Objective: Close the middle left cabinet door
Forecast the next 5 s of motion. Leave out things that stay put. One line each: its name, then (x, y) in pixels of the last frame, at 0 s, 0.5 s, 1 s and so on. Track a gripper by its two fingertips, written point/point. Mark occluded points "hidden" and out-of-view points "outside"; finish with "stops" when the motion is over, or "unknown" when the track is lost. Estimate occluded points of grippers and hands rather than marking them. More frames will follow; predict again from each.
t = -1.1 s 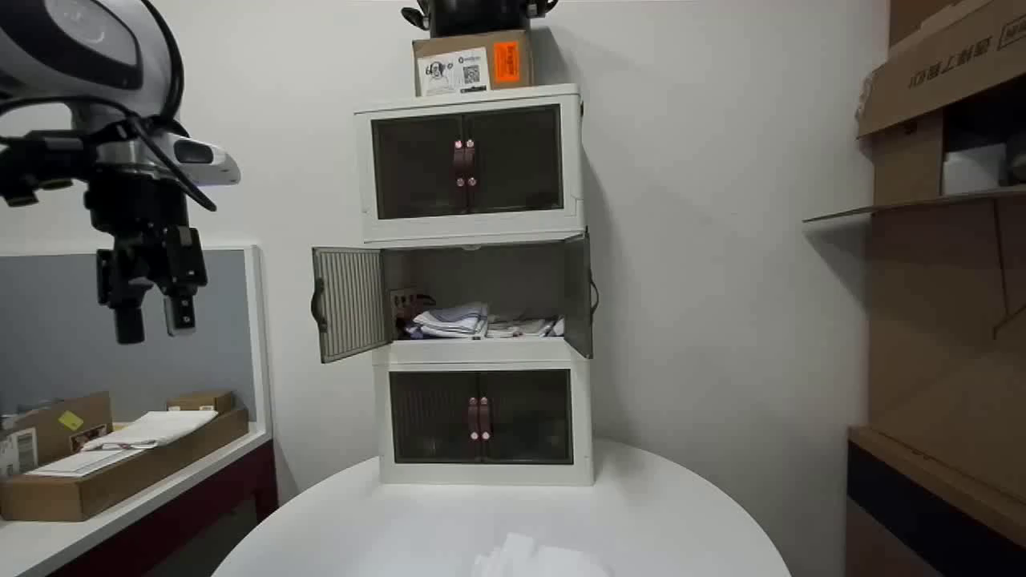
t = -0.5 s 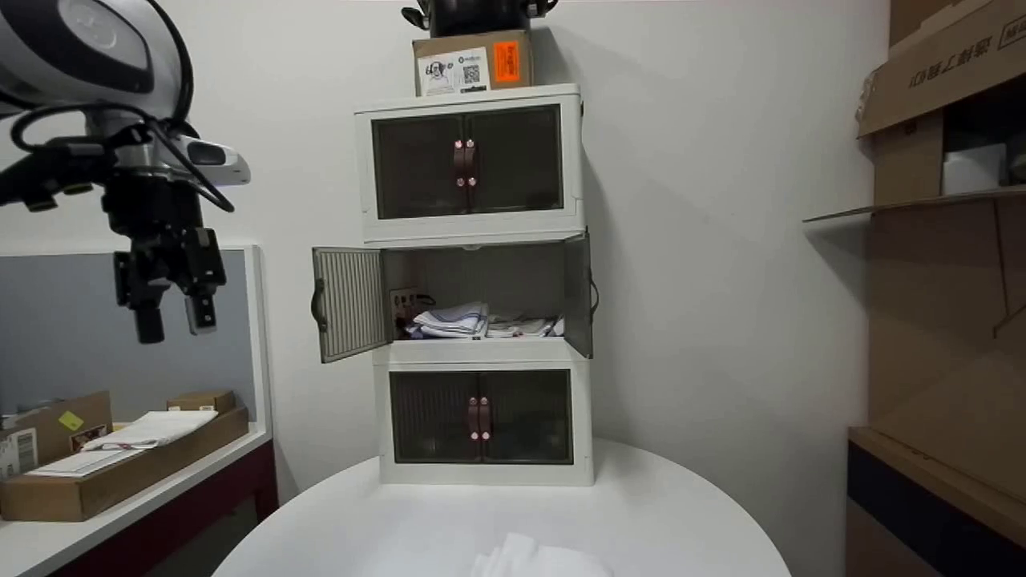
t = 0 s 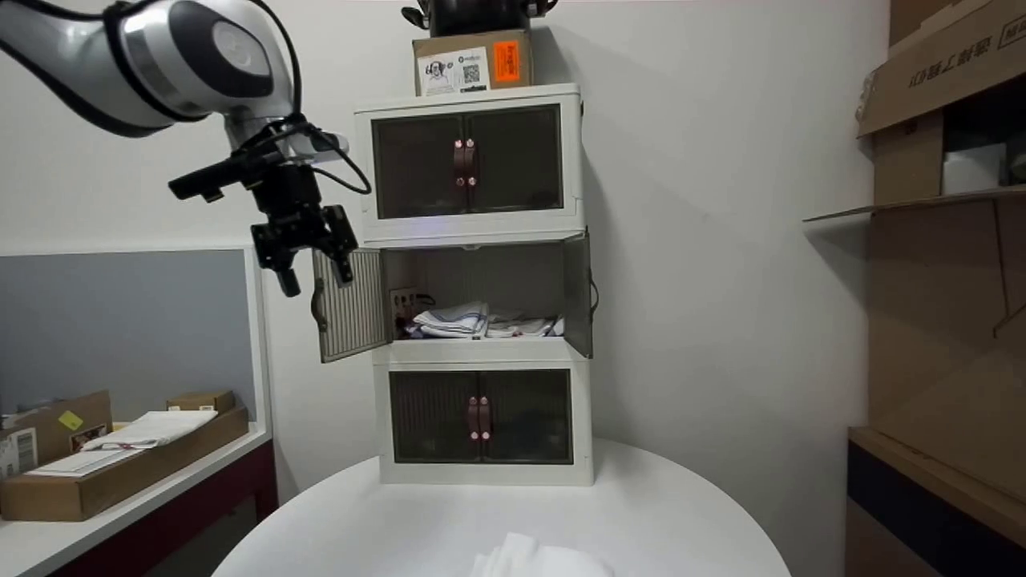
translucent dark cabinet door with handle: (351, 301) (351, 301) (351, 301) (351, 301) (351, 301) (374, 300) (405, 298) (420, 296) stops
gripper: (348, 287)/(300, 296) (389, 261)/(342, 264) (375, 241)/(326, 238) (349, 247)/(301, 240) (323, 270)/(278, 265) (372, 253)/(330, 263) (444, 242)/(409, 265) (482, 249)/(453, 270) (465, 254)/(438, 263) (436, 299)/(401, 300) (445, 315)/(406, 319)

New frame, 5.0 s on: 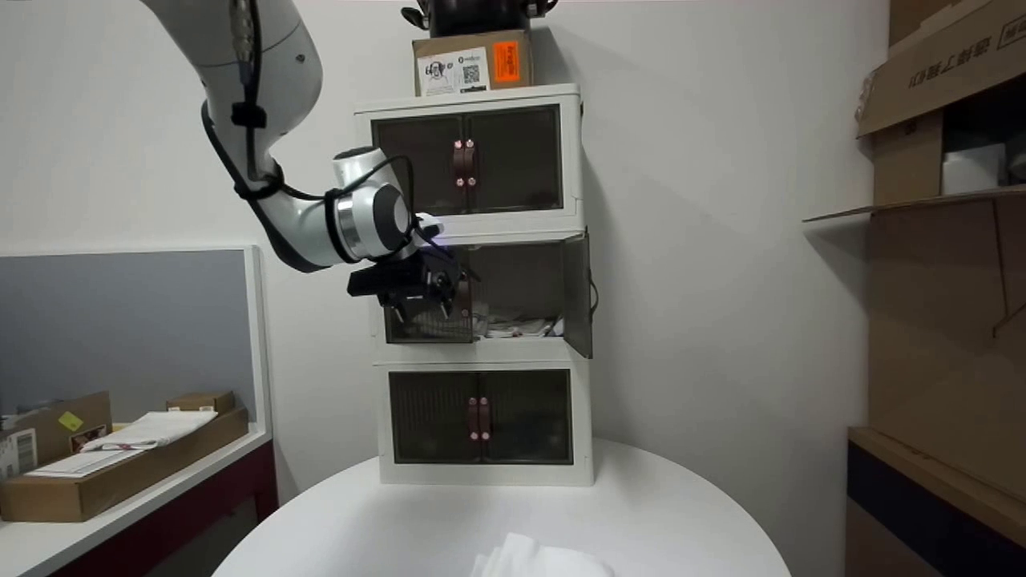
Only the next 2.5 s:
gripper: (445, 315)/(406, 319) (468, 292)/(428, 300) (465, 287)/(427, 297) (464, 291)/(424, 297) (477, 312)/(433, 315) (429, 334)/(378, 333)

